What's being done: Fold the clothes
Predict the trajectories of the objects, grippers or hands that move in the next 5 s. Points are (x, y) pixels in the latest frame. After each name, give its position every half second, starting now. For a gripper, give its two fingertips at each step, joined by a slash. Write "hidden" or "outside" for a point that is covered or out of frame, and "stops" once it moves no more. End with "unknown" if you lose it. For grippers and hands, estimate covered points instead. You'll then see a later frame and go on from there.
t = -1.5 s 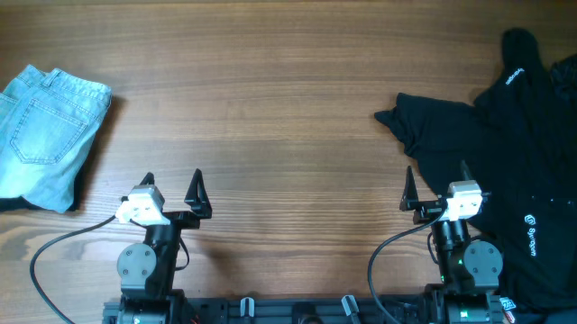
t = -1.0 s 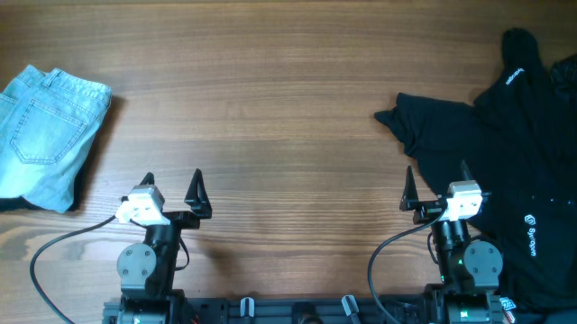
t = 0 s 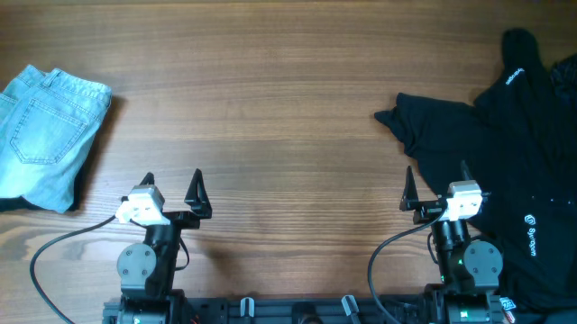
black polo shirt: (498, 164) (498, 164) (498, 164) (498, 164) (450, 151) (376, 143) (346, 142) (346, 142) (348, 144) (349, 151) (348, 159)
robot's left gripper: (152, 174)/(197, 171) (155, 173)/(199, 171) (152, 154)/(197, 148) (156, 140)/(201, 128) (156, 140)/(201, 128) (156, 137)/(200, 126) (162, 130)/(205, 120) (223, 100)/(262, 100) (260, 120)/(278, 121) (284, 219)/(301, 217) (265, 95)/(297, 94)
robot's right gripper: (410, 167)/(461, 162) (408, 167)/(458, 162) (408, 135)/(456, 134) (404, 136)/(448, 137) (403, 100)/(404, 100) (286, 73)/(313, 61) (401, 135)/(442, 151) (400, 149)/(439, 166) (396, 153)/(434, 171) (392, 117)/(423, 126) (395, 134)/(433, 145)

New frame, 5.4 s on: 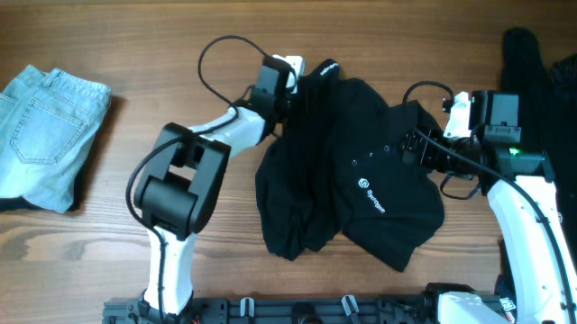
black polo shirt: (347, 166) (292, 145) (237, 124) (256, 115) (275, 106) (269, 105) (286, 100) (293, 102) (297, 116) (301, 131) (300, 132)
robot's left gripper: (298, 94)/(321, 97) (199, 61)/(199, 61) (147, 133)/(147, 133) (156, 132)/(156, 132) (190, 133)/(190, 133) (189, 133)/(189, 133) (188, 129)/(189, 128) (174, 96)/(174, 96) (211, 167)/(224, 161) (213, 180)/(229, 173) (244, 177)/(245, 177)
robot's right gripper: (399, 144)/(439, 155) (398, 145)/(435, 155) (281, 192)/(311, 183) (350, 130)/(351, 130) (388, 143)/(412, 147) (337, 152)/(353, 154) (405, 125)/(406, 125) (444, 122)/(445, 122) (467, 122)/(468, 122) stops

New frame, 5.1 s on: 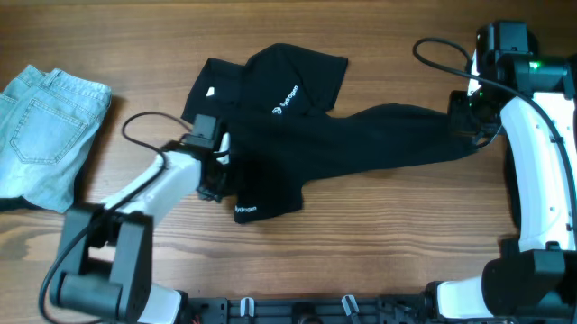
black polo shirt: (300, 132) (300, 146) (300, 146) (298, 145) (354, 142) (407, 144) (417, 146) (418, 146) (381, 126) (332, 100) (339, 103)
robot's left gripper: (240, 185)/(240, 185) (201, 186)/(201, 186) (205, 185)/(205, 185) (205, 184)/(205, 184) (147, 50)/(147, 50) (147, 51)/(147, 51) (335, 141)/(341, 141) (338, 169)/(370, 168) (278, 124)/(278, 124) (196, 107)/(221, 92) (274, 124)/(302, 122)
robot's right gripper: (467, 127)/(468, 127) (415, 180)/(440, 186) (398, 208)/(420, 222) (410, 205)/(410, 205) (474, 83)/(475, 83) (514, 49)/(515, 50) (509, 56)/(510, 56) (509, 58)/(510, 58) (501, 64)/(502, 64) (470, 76)/(471, 76) (469, 78)/(470, 78)

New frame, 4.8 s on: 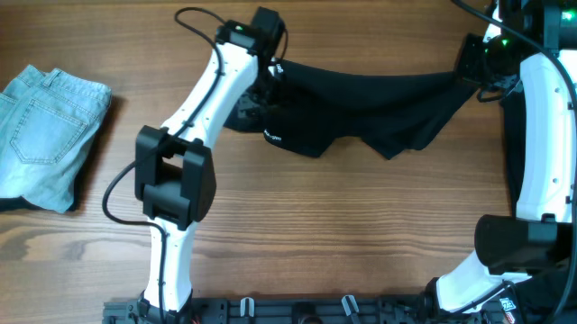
black polo shirt: (343, 105) (334, 98) (317, 91) (276, 85) (257, 76) (240, 70) (233, 81) (233, 81) (284, 95) (289, 97) (294, 99)
robot's left gripper: (258, 115)/(289, 110) (286, 130)/(286, 130) (184, 56)/(184, 56) (63, 35)/(63, 35) outside (198, 112)/(198, 112) (179, 139)/(179, 139) (180, 135)/(180, 135) (204, 130)/(204, 130) (245, 169)/(246, 169) (228, 100)/(228, 100)
robot's right gripper: (469, 78)/(470, 78) (469, 78)/(470, 78) (466, 77)/(466, 77) (529, 42)/(530, 43) outside (426, 89)/(446, 91) (309, 122)/(335, 123) (316, 112)/(329, 114) (455, 118)/(455, 118) (473, 139)/(473, 139) (429, 70)/(429, 70)

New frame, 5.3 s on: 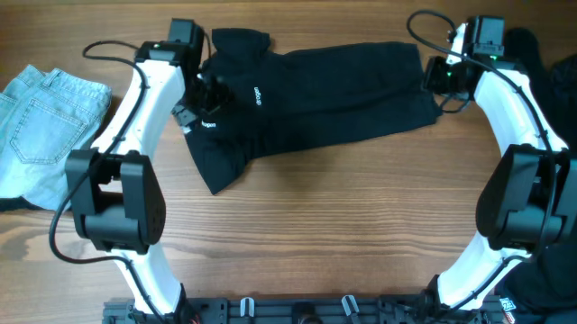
black polo shirt: (298, 101) (298, 101) (301, 112) (306, 132) (304, 132) (304, 132) (304, 132) (304, 132) (304, 132) (306, 135) (308, 138)
robot's left gripper: (201, 126)/(230, 109) (219, 157)/(249, 145) (204, 188)/(230, 180) (166, 195)/(195, 182) (189, 70)/(226, 60) (225, 73)/(257, 68) (249, 68)/(259, 67) (219, 45)/(253, 48) (239, 58)/(258, 64) (243, 66)/(243, 66) (244, 88)/(244, 88)
robot's right gripper: (425, 80)/(446, 86) (421, 109)/(438, 113) (431, 134)/(432, 134) (450, 172)/(455, 173) (440, 138)/(479, 149) (426, 137)/(464, 150) (420, 135)/(455, 149) (420, 131)/(455, 145) (420, 131)/(455, 144) (418, 95)/(449, 106) (421, 92)/(421, 92)

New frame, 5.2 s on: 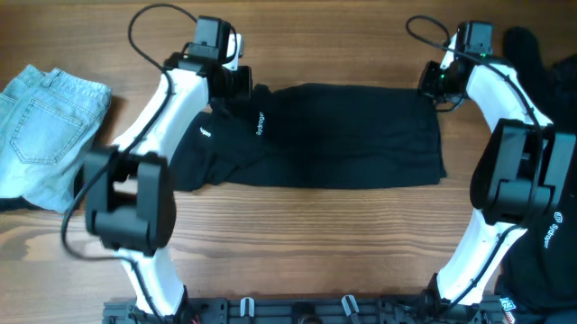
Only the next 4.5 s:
black polo shirt: (308, 139) (305, 160) (305, 159) (304, 156) (287, 155) (274, 155) (268, 156) (261, 157) (237, 153) (244, 152)
robot's left gripper: (244, 89)/(244, 89) (226, 139)/(226, 139) (216, 155)/(229, 154) (216, 152)/(223, 152) (187, 152)/(208, 146) (185, 153)/(211, 145) (187, 159)/(221, 149) (203, 161)/(204, 160) (217, 123)/(218, 123) (249, 107)/(275, 104)
robot's right gripper: (429, 90)/(429, 90) (463, 138)/(465, 139) (434, 155)/(463, 160) (421, 168)/(425, 169) (381, 135)/(383, 135) (301, 154)/(327, 144) (346, 131)/(382, 128) (349, 132)/(385, 129) (359, 129)/(397, 126) (346, 133)/(383, 127)

